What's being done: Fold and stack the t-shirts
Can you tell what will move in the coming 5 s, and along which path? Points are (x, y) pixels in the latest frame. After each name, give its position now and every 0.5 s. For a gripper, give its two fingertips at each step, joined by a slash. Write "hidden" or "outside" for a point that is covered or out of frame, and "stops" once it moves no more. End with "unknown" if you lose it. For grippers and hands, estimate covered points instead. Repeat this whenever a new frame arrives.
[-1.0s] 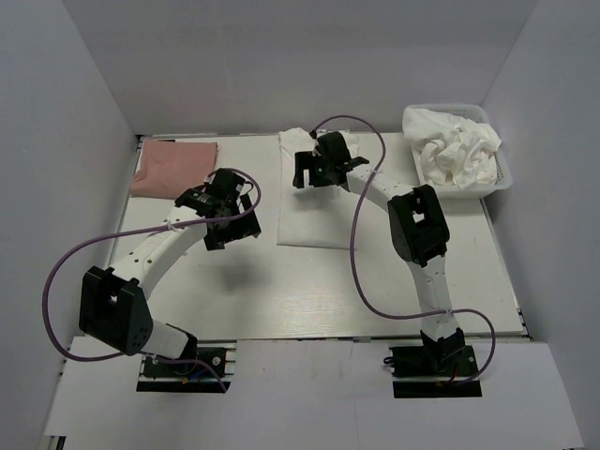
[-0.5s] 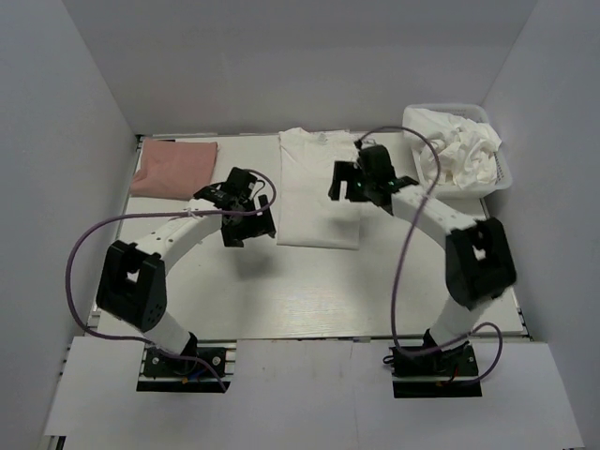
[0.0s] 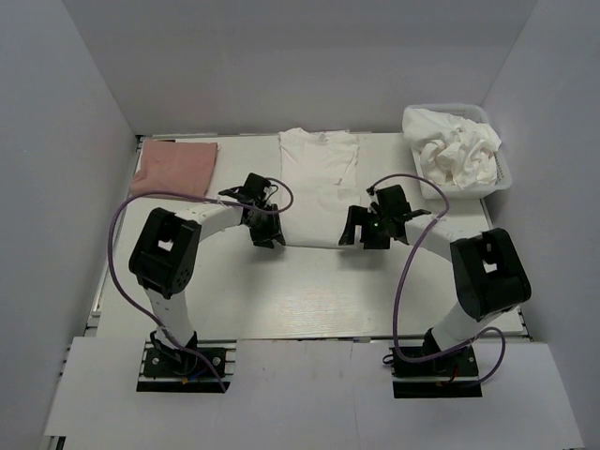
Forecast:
white t-shirt: (319, 189) (320, 197) (321, 219) (314, 230) (310, 224) (310, 221) stops
robot's left gripper: (275, 246)/(285, 243) (287, 242)/(287, 242) (273, 261)/(273, 261) (270, 231)/(270, 231) (278, 182)/(278, 182) (284, 178)/(284, 178) (266, 179)/(291, 169) (293, 174)/(316, 166) (289, 182)/(310, 173) (270, 187)/(295, 180) (264, 203)/(289, 201)
robot's right gripper: (340, 243)/(363, 246) (349, 248)/(349, 248) (358, 270)/(358, 270) (354, 251)/(354, 251) (352, 220)/(352, 220) (349, 204)/(350, 205) (351, 189)/(370, 197) (330, 183)/(346, 189) (331, 188)/(345, 198) (339, 189)/(356, 192) (351, 218)/(371, 218)

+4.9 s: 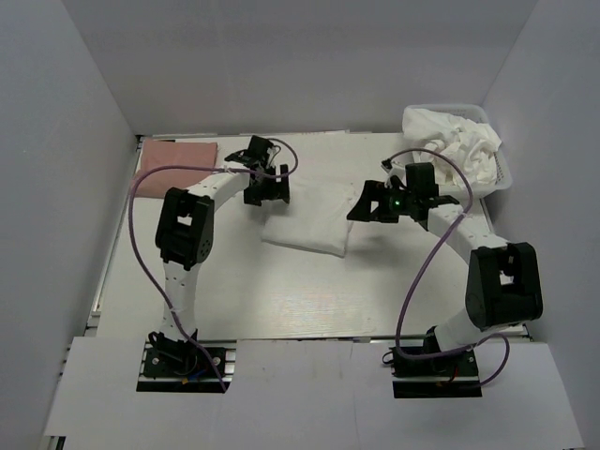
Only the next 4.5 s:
white t-shirt: (310, 218) (310, 218) (280, 202) (250, 185) (223, 169) (209, 156) (196, 145) (188, 154) (181, 163) (181, 163)
robot's left gripper: (262, 204)/(288, 201) (280, 206)/(290, 206) (277, 202)/(277, 202) (238, 163)/(238, 163) (198, 140)/(198, 140) (181, 128)/(181, 128) (176, 120)/(176, 120) (163, 130)/(163, 130) (133, 142)/(162, 144) (160, 153)/(188, 147)
robot's right gripper: (348, 216)/(367, 217) (357, 225)/(379, 224) (362, 223)/(386, 222) (366, 220)/(390, 219) (369, 222)/(394, 221) (369, 220)/(394, 219) (370, 216)/(396, 215) (373, 209)/(399, 208) (371, 208)/(398, 209) (376, 208)/(403, 210)

